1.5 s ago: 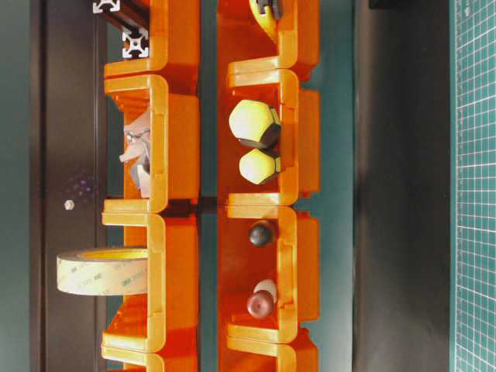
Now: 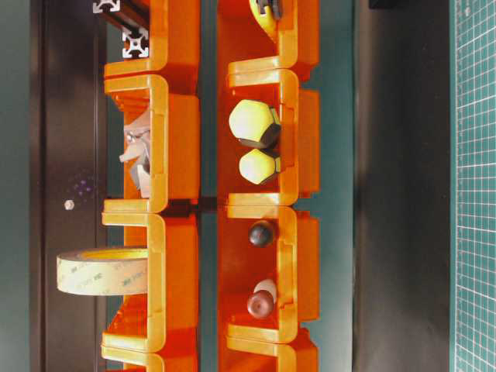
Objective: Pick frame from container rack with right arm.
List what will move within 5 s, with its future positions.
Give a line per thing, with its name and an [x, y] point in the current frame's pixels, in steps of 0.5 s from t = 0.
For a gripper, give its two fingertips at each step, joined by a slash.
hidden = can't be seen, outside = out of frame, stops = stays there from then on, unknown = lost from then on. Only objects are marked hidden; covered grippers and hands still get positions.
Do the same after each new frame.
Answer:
black aluminium extrusion frame: [130, 17] [130, 17] [130, 17] [130, 17] [129, 17] [114, 16] [60, 18] [82, 34] [211, 71] [358, 132] [442, 198]
black robot gripper: outside outside outside outside [127, 22]/[155, 10] [124, 23]/[142, 12] outside outside outside outside [411, 204]/[462, 171]

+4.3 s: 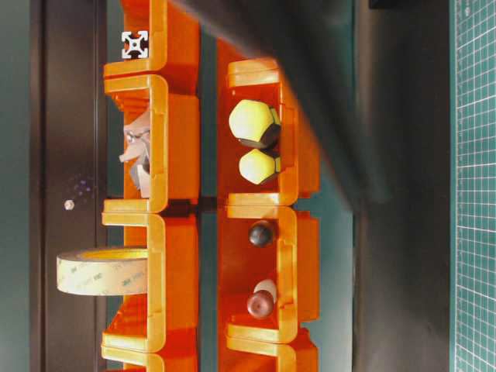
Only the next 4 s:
black aluminium extrusion frame: [314, 97] [419, 180] hidden hidden hidden hidden hidden hidden hidden

